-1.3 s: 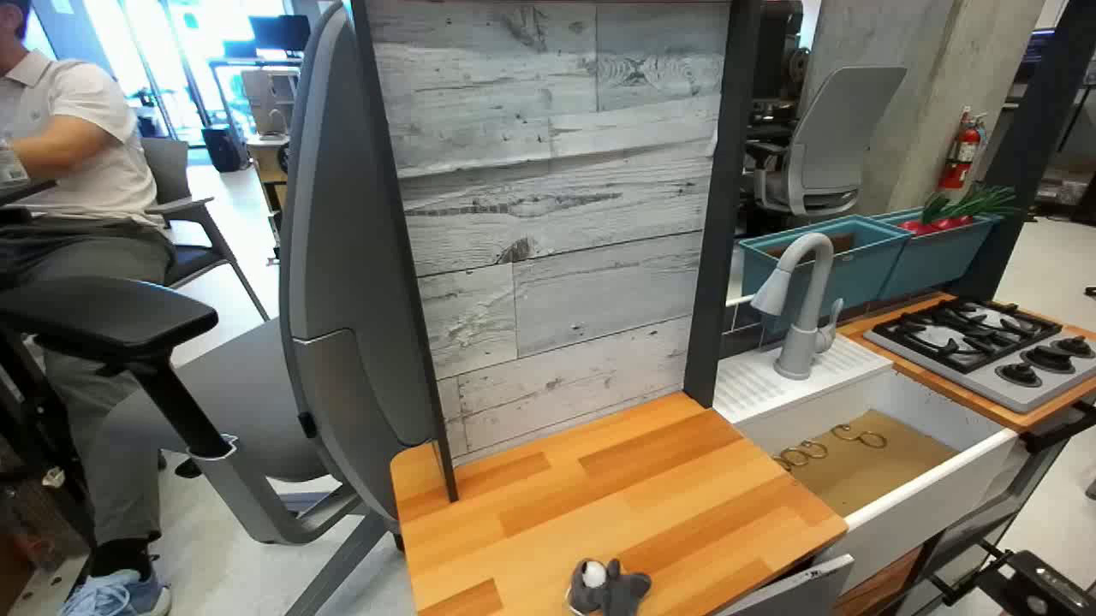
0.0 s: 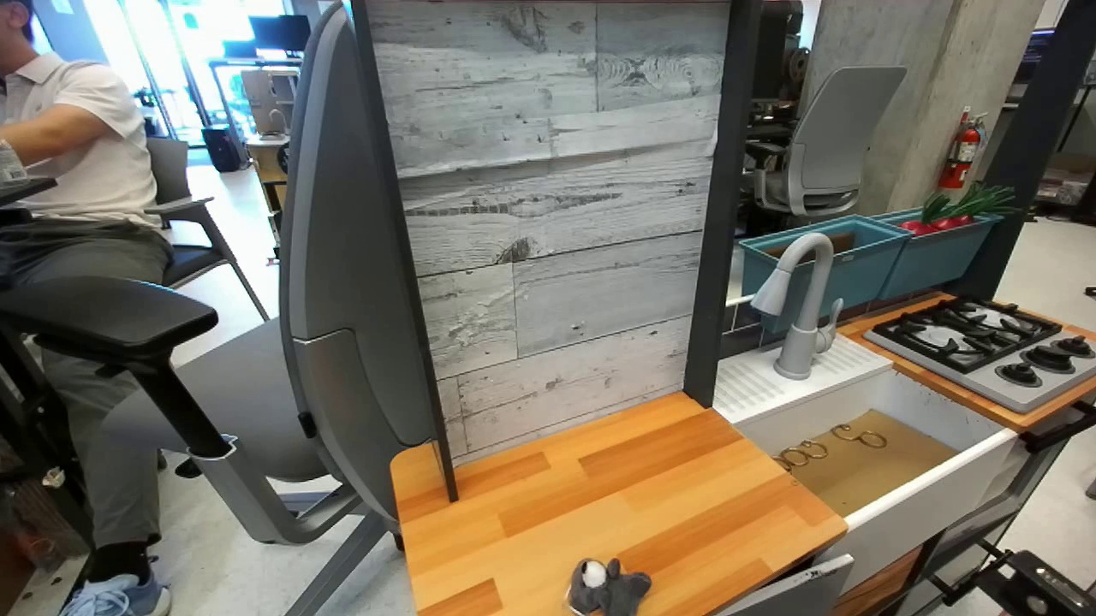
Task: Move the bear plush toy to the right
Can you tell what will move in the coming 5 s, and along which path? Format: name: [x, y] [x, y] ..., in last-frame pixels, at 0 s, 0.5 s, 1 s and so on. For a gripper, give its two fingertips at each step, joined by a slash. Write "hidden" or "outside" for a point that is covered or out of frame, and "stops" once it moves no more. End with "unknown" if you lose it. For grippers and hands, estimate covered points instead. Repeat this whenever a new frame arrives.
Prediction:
gray bear plush toy: [608, 589] [608, 589] [608, 589] [608, 589] [608, 589] [608, 589] [608, 589] [617, 594] [603, 569] [643, 481] [691, 421]
gripper: outside outside [977, 59]/[918, 67] [788, 301]/[737, 352] [714, 434]/[669, 509] [682, 514]/[642, 603] [655, 532]/outside [635, 582]/outside [616, 578]/[611, 591] [636, 482]/[631, 492] [710, 402]/[704, 409]

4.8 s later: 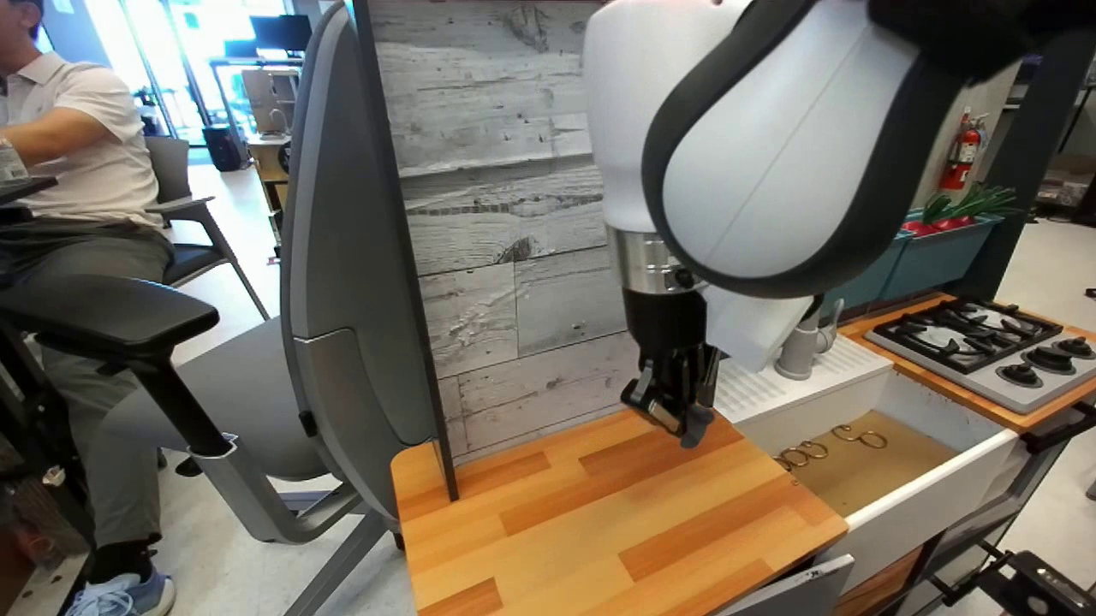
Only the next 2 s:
gray bear plush toy: [680, 416] [707, 428] [735, 440] [740, 447] [745, 453]
gripper: [683, 423]/[677, 431] [732, 413]/[726, 420] [742, 445]/[736, 452] [751, 433]/[726, 462] [753, 424]/[709, 476]

